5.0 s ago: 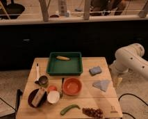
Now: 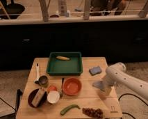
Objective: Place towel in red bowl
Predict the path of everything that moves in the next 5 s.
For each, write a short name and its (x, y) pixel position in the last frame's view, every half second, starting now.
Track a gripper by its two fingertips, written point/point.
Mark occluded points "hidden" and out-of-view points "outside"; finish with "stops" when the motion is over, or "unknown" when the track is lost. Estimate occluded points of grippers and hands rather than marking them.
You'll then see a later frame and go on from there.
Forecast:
folded blue-grey towel: (102, 85) (100, 85) (97, 85) (94, 85) (92, 85) (89, 86) (86, 86) (84, 86) (81, 86) (78, 86) (75, 86)
robot's right gripper: (107, 95)/(103, 81) (106, 95)/(103, 81) (106, 95)/(103, 82) (105, 92)/(103, 85) (105, 90)/(105, 88) (106, 90)/(106, 89) (104, 88)/(104, 87) (99, 88)/(99, 87) (93, 86)/(92, 85) (86, 86)/(86, 85) (81, 85)/(80, 84)

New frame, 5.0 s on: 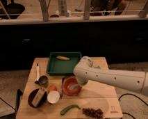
robot's right gripper: (81, 85)/(80, 84) (78, 85)/(78, 84) (77, 85)/(77, 83) (77, 86)/(76, 81) (77, 85)/(76, 82) (77, 85)/(75, 81) (77, 87)/(74, 80) (76, 86)/(74, 80) (77, 88)/(74, 79) stops

